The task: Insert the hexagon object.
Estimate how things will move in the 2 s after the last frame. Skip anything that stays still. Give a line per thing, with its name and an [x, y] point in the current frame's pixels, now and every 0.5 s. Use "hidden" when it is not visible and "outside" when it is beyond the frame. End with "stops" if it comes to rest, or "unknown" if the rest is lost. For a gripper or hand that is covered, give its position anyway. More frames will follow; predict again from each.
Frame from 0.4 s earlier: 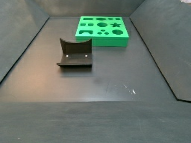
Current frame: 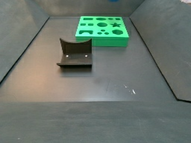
blue hexagonal peg: [115, 0] [126, 0] [123, 7] [120, 13] [117, 20]

